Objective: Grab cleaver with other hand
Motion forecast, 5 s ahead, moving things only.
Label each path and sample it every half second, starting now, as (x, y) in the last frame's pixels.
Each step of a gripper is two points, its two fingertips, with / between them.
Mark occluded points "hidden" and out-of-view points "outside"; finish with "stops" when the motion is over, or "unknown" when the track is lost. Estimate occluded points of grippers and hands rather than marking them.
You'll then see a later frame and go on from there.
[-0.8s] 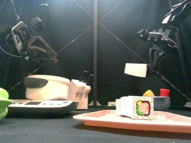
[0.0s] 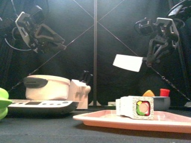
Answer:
white cleaver with black handle: (129, 63) (125, 64) (121, 61) (120, 66) (113, 66) (109, 66) (110, 66) (115, 70) (120, 74) (125, 79) (125, 82)
left gripper: (64, 41)/(66, 48) (73, 41)/(76, 51) (73, 41)/(76, 51) (76, 46)/(78, 55) (87, 51)/(88, 60) (96, 55)/(95, 62) (99, 59)/(97, 62) (103, 64)/(101, 66) (108, 69)/(106, 71) (113, 74)/(111, 76) (112, 78)/(110, 79)
right gripper: (148, 66)/(151, 65) (145, 69)/(148, 68) (141, 66)/(145, 65) (142, 70)/(145, 69) (136, 72)/(139, 70) (133, 71)/(136, 69) (134, 72)/(137, 71) (139, 76)/(142, 74) (146, 79)/(148, 77) (152, 83)/(154, 81) (151, 86)/(153, 84)

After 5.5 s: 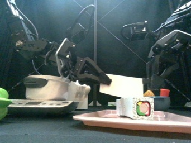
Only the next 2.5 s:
white cleaver with black handle: (124, 86) (124, 89) (125, 96) (125, 95) (125, 91) (124, 87)
white pot with gray handles: (47, 87) (47, 87) (47, 84) (45, 84) (44, 86) (42, 88)
black and white toy cooktop: (38, 108) (38, 108) (35, 108) (34, 108) stops
left gripper: (111, 81)/(110, 83) (112, 84)/(110, 86) (113, 94)/(110, 95) (112, 94)/(110, 95) (112, 91)/(110, 92) (112, 88)/(110, 90)
right gripper: (150, 90)/(152, 87) (150, 93)/(153, 90) (151, 99)/(154, 97) (150, 96)/(153, 94) (149, 90)/(152, 88) (148, 85)/(150, 83)

